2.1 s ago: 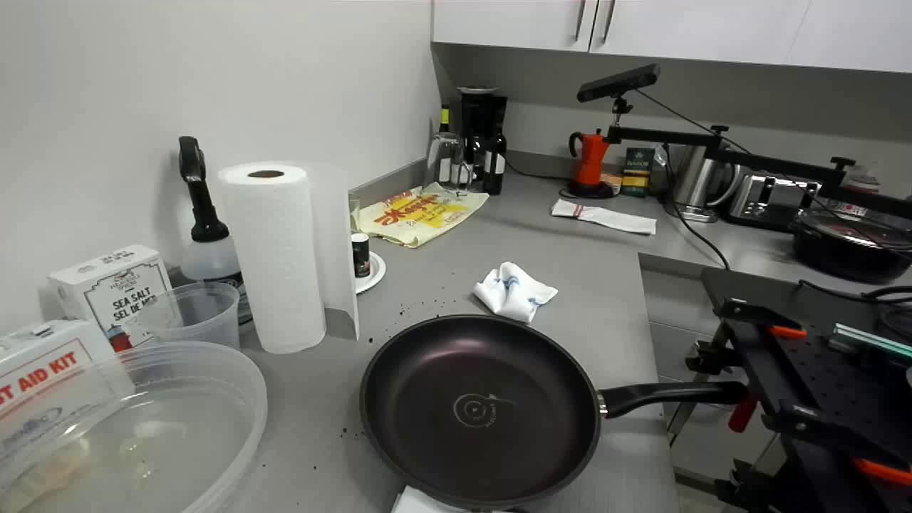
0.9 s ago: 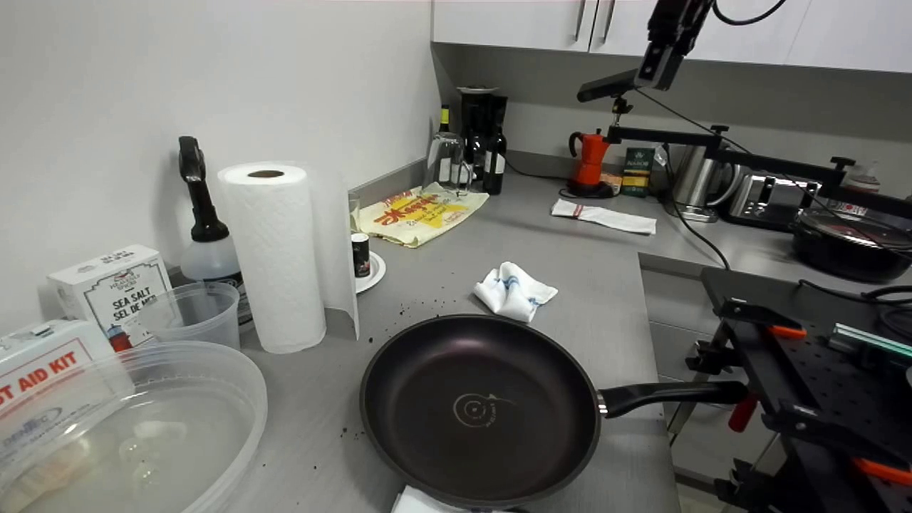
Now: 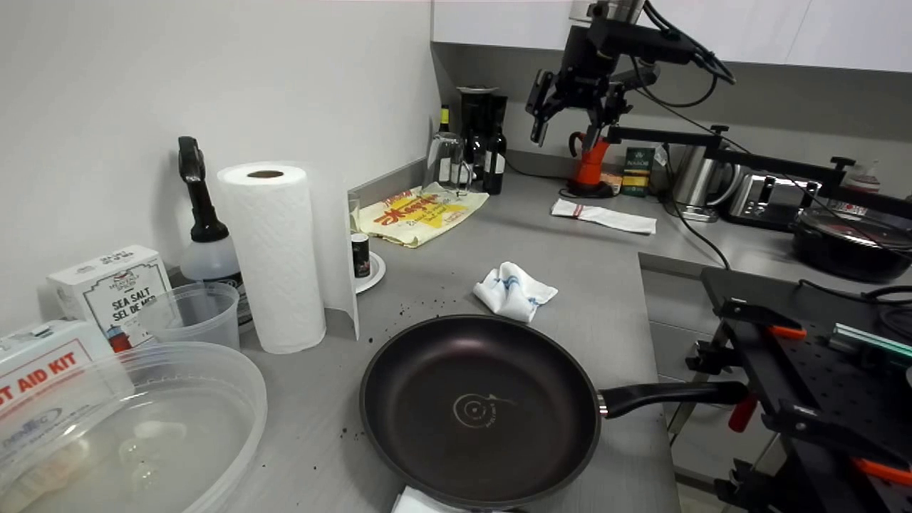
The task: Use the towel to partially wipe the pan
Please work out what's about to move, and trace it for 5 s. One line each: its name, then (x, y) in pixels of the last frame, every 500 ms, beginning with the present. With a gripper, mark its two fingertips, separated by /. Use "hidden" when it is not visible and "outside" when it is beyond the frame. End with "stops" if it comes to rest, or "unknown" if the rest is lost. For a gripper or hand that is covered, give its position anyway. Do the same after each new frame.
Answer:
white towel with blue stripes: (513, 292) (513, 292) (513, 292) (513, 292) (513, 292) (512, 292) (511, 292) (509, 291) (499, 286) (466, 267) (462, 237)
gripper: (583, 149)/(538, 146) (568, 182)/(523, 178) (563, 220)/(518, 218) (555, 247)/(512, 246) (553, 289)/(511, 290) (547, 300)/(507, 302) (531, 301)/(507, 303) (523, 300)/(512, 300) (514, 292)/(504, 293) (479, 271)/(468, 270) (476, 244)/(465, 243)

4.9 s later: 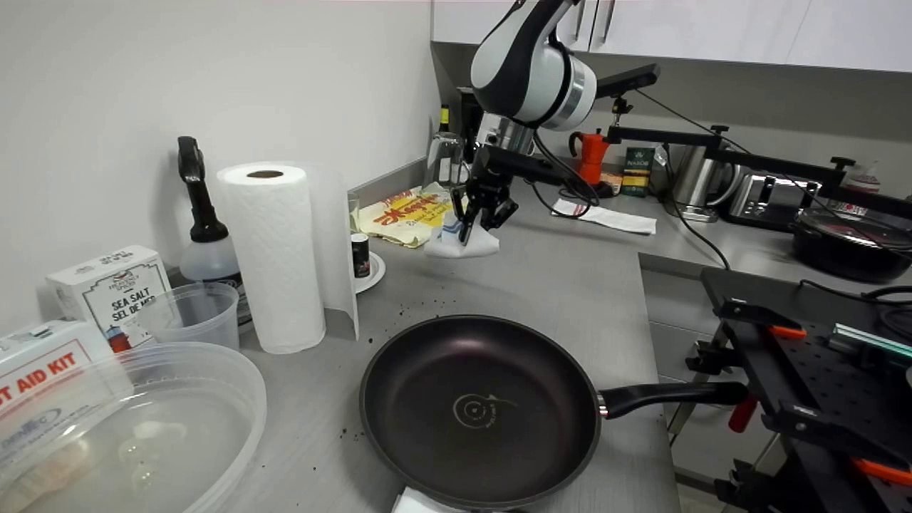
white towel with blue stripes: (460, 237) (472, 240) (484, 244) (497, 266) (512, 326) (490, 349) (480, 356) (480, 358) (476, 349) stops
gripper: (476, 246)/(465, 245) (473, 228)/(461, 226) (482, 220)/(470, 217) (531, 276)/(523, 280) (556, 322)/(553, 332) (510, 335)/(504, 345) (504, 355)/(498, 366) (496, 348)/(490, 359) stops

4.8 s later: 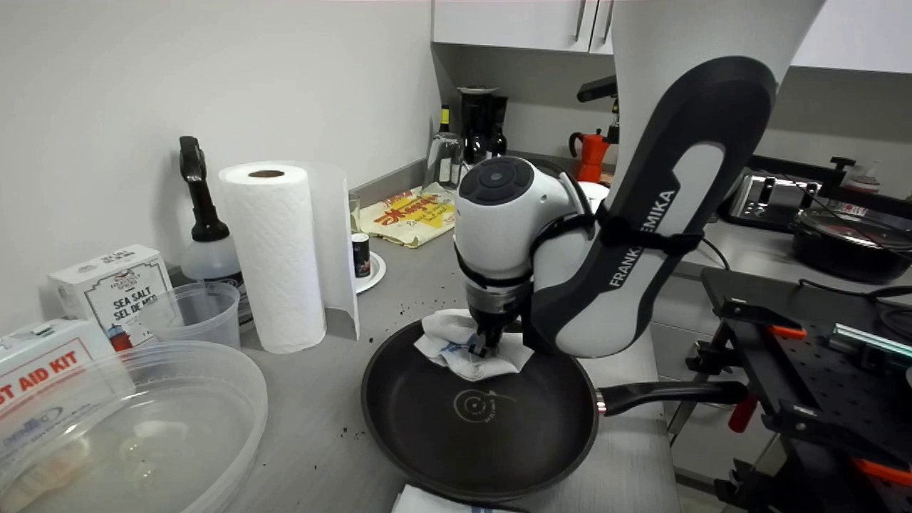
white towel with blue stripes: (473, 345) (465, 353) (451, 394) (449, 429) (458, 452) (456, 449) (454, 366) (476, 240) (517, 194) (537, 226) (527, 263)
gripper: (495, 340)/(490, 352) (491, 351)/(485, 363) (477, 389)/(470, 402) (471, 424)/(463, 439) (481, 471)/(470, 486) (482, 467)/(470, 478) (471, 374)/(459, 380) (493, 245)/(485, 248) (533, 200)/(526, 202) (555, 233)/(548, 236) (540, 263)/(532, 267)

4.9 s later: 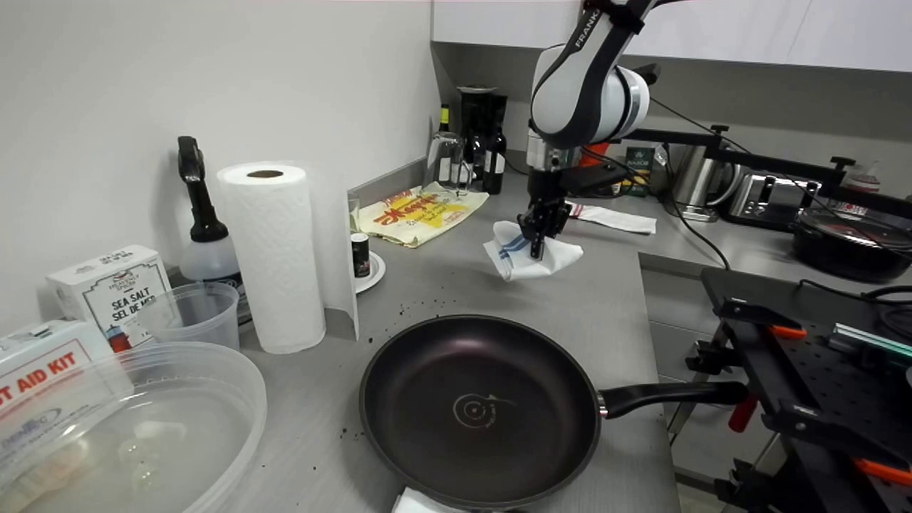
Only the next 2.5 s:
white towel with blue stripes: (530, 252) (517, 291) (510, 298) (503, 299) stops
gripper: (545, 255)/(537, 259) (530, 294)/(523, 298) (524, 309)/(516, 313) (514, 278)/(492, 287) (518, 213)/(486, 221) (556, 174)/(534, 182)

